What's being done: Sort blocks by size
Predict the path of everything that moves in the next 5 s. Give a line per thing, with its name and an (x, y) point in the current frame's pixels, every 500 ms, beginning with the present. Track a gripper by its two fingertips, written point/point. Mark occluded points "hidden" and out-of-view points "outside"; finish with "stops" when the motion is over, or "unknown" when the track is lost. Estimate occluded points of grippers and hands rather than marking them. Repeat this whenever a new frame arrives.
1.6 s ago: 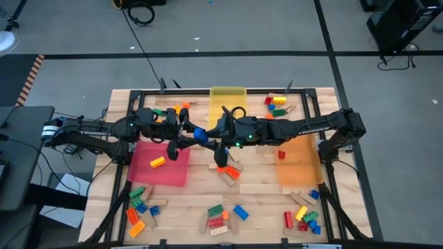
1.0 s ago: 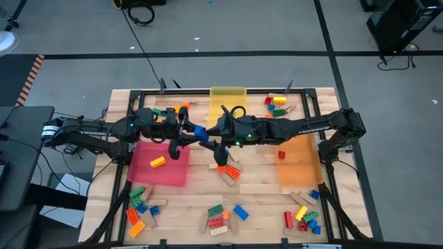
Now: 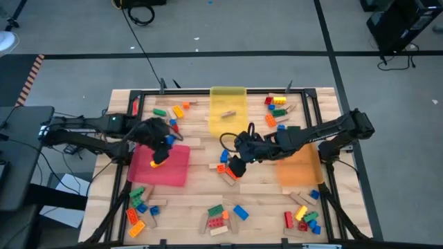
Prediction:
long blue brick: (170, 140) hidden hidden hidden (150, 157) stops
robot's left gripper: (169, 142)/(171, 148) (156, 151)/(160, 156) (152, 157)/(156, 162) (154, 155)/(160, 163) (165, 149)/(168, 159) (182, 143)/(184, 154) (189, 132)/(193, 142) (190, 117)/(197, 126) (177, 108)/(186, 110) (175, 116)/(183, 119) (171, 117)/(180, 121)
robot's right gripper: (229, 161)/(237, 151) (226, 164)/(234, 156) (225, 165)/(233, 156) (225, 164)/(232, 156) (224, 163)/(232, 157) (223, 148)/(232, 144) (236, 128)/(244, 123) (238, 108)/(245, 102) stops

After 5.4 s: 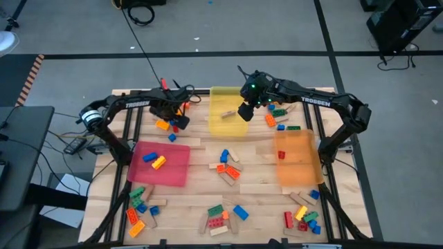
small blue brick: (172, 122) (172, 122) hidden hidden hidden hidden hidden hidden hidden (224, 123) (239, 124)
robot's left gripper: (168, 119)/(177, 124) (169, 121)/(177, 125) (169, 122)/(176, 128) (170, 124)/(178, 128) (172, 122)/(179, 127) (174, 123)/(179, 126) (179, 124)/(184, 127) (190, 112)/(195, 116) (209, 107)/(212, 111) (230, 117)/(233, 121) (251, 126)/(254, 127)
robot's right gripper: (239, 109)/(244, 102) (239, 109)/(244, 102) (239, 109)/(244, 102) (239, 109)/(244, 102) (239, 109)/(244, 102) (239, 109)/(244, 102) (242, 110)/(247, 103) (259, 105)/(266, 98) (272, 117)/(281, 112) (274, 139)/(281, 131) (268, 138)/(271, 131)

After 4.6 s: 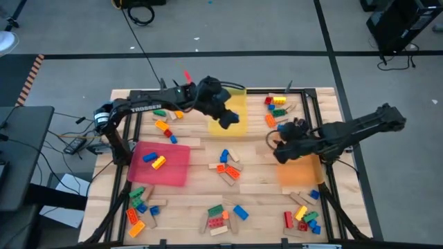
small blue brick: (224, 123) (243, 125) (258, 126) (258, 127) (258, 129) (259, 128) (263, 123) (282, 122) hidden hidden hidden
robot's left gripper: (236, 117)/(239, 121) (254, 127)/(257, 127) (257, 125)/(261, 125) (257, 126)/(261, 126) (258, 129)/(261, 129) (257, 127)/(262, 128) (258, 121)/(261, 122) (246, 121)/(251, 126) (212, 99)/(219, 106) (202, 111)/(208, 118) (194, 119)/(200, 128)
robot's right gripper: (274, 142)/(279, 134) (268, 137)/(271, 128) (259, 136)/(264, 121) (251, 133)/(256, 120) (251, 130)/(254, 123) (251, 130)/(254, 122) (259, 124)/(262, 117) (279, 124)/(284, 119) (290, 149)/(296, 147) (288, 159)/(295, 158) (286, 158)/(295, 158)

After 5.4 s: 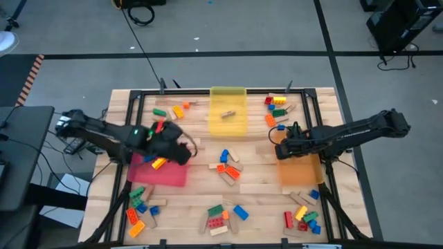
robot's left gripper: (180, 135)/(188, 143) (165, 168)/(175, 173) (155, 189)/(163, 196) (162, 201)/(166, 211) (160, 208)/(163, 219) (157, 205)/(159, 216) (155, 209)/(158, 221) (156, 213)/(158, 223) (165, 217)/(166, 223) (189, 198)/(192, 206) (229, 153)/(233, 160)
robot's right gripper: (285, 153)/(293, 152) (280, 143)/(286, 139) (280, 143)/(285, 138) (279, 143)/(285, 138) (278, 143)/(283, 138) (277, 142)/(283, 137) (275, 142)/(280, 137) stops

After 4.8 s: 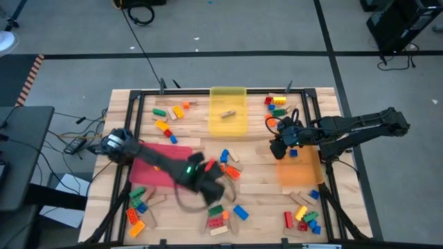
small blue brick: hidden (247, 140) (249, 118) (248, 116) (246, 114) (250, 111) (260, 110) (283, 120) hidden (293, 146) (293, 146)
robot's left gripper: (211, 170)/(214, 177) (247, 137)/(250, 144) (251, 119)/(252, 122) (249, 113)/(249, 114) (248, 114)/(248, 116) (249, 111)/(250, 113) (253, 97)/(254, 103) (246, 95)/(250, 103) (242, 101)/(248, 108) (240, 107)/(245, 115) (210, 130)/(217, 135)
robot's right gripper: (270, 142)/(275, 137) (272, 139)/(278, 134) (268, 130)/(273, 124) (247, 123)/(254, 112) (240, 119)/(247, 106) (241, 114)/(245, 108) (254, 112)/(259, 106) (284, 130)/(290, 127) (287, 145)/(293, 143) (286, 146)/(296, 143) (281, 143)/(290, 140)

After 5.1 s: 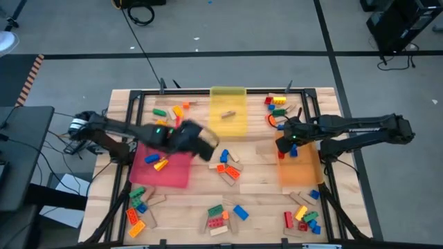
robot's left gripper: (202, 139)/(209, 143) (173, 178)/(181, 183) (144, 190)/(154, 193) (141, 197)/(151, 200) (141, 197)/(150, 199) (144, 200)/(149, 201) (149, 211)/(155, 212) (175, 196)/(180, 198) (196, 144)/(200, 147) (209, 103)/(212, 105) (221, 99)/(223, 102)
robot's right gripper: (281, 144)/(289, 140) (281, 146)/(288, 142) (279, 147)/(286, 142) (279, 147)/(286, 142) (279, 147)/(286, 142) (279, 147)/(285, 142) (278, 147)/(285, 142) (275, 147)/(282, 142) (274, 147)/(281, 143) (273, 143)/(281, 140) (270, 136)/(278, 136)

